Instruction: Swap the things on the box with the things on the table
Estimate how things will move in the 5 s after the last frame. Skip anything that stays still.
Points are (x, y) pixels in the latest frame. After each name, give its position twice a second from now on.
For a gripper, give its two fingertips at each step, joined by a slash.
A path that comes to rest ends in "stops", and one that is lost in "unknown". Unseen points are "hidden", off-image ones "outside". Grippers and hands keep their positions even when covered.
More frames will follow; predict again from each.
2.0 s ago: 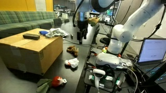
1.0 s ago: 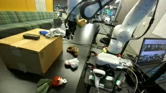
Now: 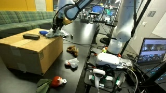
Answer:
white cloth: (56, 33) (55, 33) (56, 33) (58, 33) (62, 32) (67, 32) (70, 32) (72, 32) (73, 32) (79, 38) (80, 44)
blue sponge: (44, 33) (44, 33) (44, 33) (45, 32) (50, 32) (56, 33) (57, 33) (56, 34) (55, 34) stops
gripper: (60, 30)/(55, 33) (58, 31)/(53, 34) (57, 33)/(54, 36) (57, 33)/(56, 33) (62, 30)/(62, 30) (69, 28)/(68, 28) (68, 26)/(67, 27) (66, 27)/(65, 27) (72, 28)/(71, 29) (81, 35)/(80, 35) (83, 43)/(82, 44)

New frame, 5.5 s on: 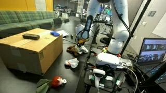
brown plush toy: (73, 51) (73, 51) (73, 51) (73, 51) (73, 51) (73, 51) (72, 50) (71, 45) (69, 39) (68, 34) (67, 30)
gripper: (82, 48)/(80, 48) (80, 46)/(76, 47) (78, 42)/(73, 44) (77, 46)/(72, 48) (77, 50)/(72, 52) (77, 51)/(73, 53) (75, 52)/(73, 53) (73, 48)/(72, 49) (71, 41)/(70, 42) (69, 35)/(68, 36) (69, 30)/(68, 31)

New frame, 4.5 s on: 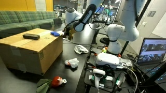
blue sponge: (55, 34) (55, 34) (54, 34) (53, 34) (53, 34) (44, 36) (41, 37) stops
brown plush toy: (68, 34) (67, 30) (64, 31) (61, 31) (58, 32) (52, 34) (48, 33) (47, 32) stops
black rectangular eraser: (31, 37) (31, 37) (31, 37) (31, 37) (31, 37) (27, 37) (26, 37) stops
gripper: (69, 36)/(68, 36) (69, 31)/(68, 31) (68, 29)/(67, 30) (65, 31)/(64, 31) (61, 34)/(60, 35) (54, 36)/(53, 36) (49, 36)/(48, 36) (49, 33)/(48, 33) (51, 33)/(50, 34) (52, 31)/(47, 33) (49, 26)/(41, 28)

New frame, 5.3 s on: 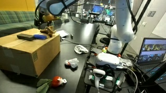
blue sponge: (40, 37) (40, 37) (40, 37) (38, 34) (36, 34) (37, 34) (39, 32) (44, 33) (55, 41) (65, 48) (68, 54)
gripper: (48, 27)/(39, 29) (47, 32)/(40, 35) (46, 35)/(39, 39) (44, 36)/(39, 40) (42, 37)/(39, 40) (41, 38)/(40, 38) (43, 37)/(42, 37) (52, 35)/(51, 35) (67, 40)/(66, 40) (74, 49)/(73, 50) (73, 57)/(72, 58)

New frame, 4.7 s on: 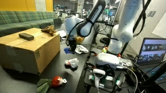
blue sponge: (69, 51) (67, 55) (65, 55) (66, 57) stops
white plush toy with red collar: (72, 63) (72, 63) (72, 63) (72, 63) (72, 63) (72, 63) (72, 63) (72, 63) (72, 63) (71, 60) (65, 48)
gripper: (74, 53)/(73, 53) (72, 57)/(71, 58) (69, 57)/(69, 58) (70, 55)/(68, 57) (71, 54)/(66, 59) (74, 58)/(70, 63) (73, 60)/(70, 65) (74, 63)/(71, 68) (73, 65)/(72, 67) (71, 63)/(71, 64) (66, 51)/(65, 52)

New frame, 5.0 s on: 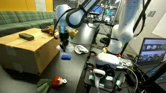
white plush toy with red collar: (65, 48) (56, 37) (50, 36) (44, 35) (39, 34) stops
gripper: (66, 51)/(65, 52) (55, 40)/(54, 40) (46, 36)/(45, 37) (40, 36)/(39, 36) (38, 34)/(37, 34) (41, 31)/(35, 33) (38, 27)/(28, 29) (34, 29)/(23, 31) (34, 33)/(23, 36) (32, 36)/(23, 39) (29, 36)/(23, 38)

